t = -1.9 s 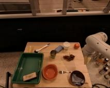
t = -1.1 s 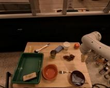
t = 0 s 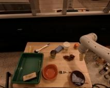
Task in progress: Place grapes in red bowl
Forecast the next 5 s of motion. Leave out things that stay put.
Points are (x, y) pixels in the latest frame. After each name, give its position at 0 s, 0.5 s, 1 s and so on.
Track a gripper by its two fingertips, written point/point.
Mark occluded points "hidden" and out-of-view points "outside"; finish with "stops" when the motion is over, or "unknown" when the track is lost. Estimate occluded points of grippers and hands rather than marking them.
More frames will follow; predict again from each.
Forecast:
robot's right gripper: (81, 60)/(78, 49) (81, 60)/(77, 49) (81, 60)/(77, 50) (80, 61)/(77, 51) (79, 61)/(76, 51) (78, 62)/(75, 52) (77, 63)/(74, 53) (77, 63)/(73, 53) (76, 63)/(73, 54) stops

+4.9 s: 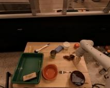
bunch of dark grapes: (69, 58) (69, 58) (69, 57) (69, 57) (68, 57) (68, 57) (68, 56) (66, 57) (65, 58) (63, 59) (62, 61)
robot's right gripper: (77, 64)/(73, 54) (76, 63)/(72, 54) (74, 63)/(70, 55) (72, 60)/(71, 58) (72, 58)/(72, 58) (70, 57)/(70, 56) (71, 55)/(71, 54) (71, 55)/(70, 55) (70, 56)/(69, 55) (68, 57)/(67, 57) (66, 59)/(65, 58)

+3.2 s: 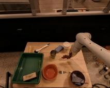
bunch of dark grapes: (67, 56) (66, 57) (64, 59) (63, 60) (61, 61) (60, 62) (58, 64) (56, 65) (55, 66) (53, 67) (52, 69)
robot's right gripper: (71, 55)/(70, 55) (71, 56)/(70, 55) (69, 56)/(69, 56) (67, 58)/(66, 58) (63, 60)/(63, 59) (60, 61)/(60, 60) (58, 62)/(57, 62) (56, 64)/(55, 64) (55, 65)/(54, 65) (54, 66)/(54, 65) (54, 66)/(53, 66)

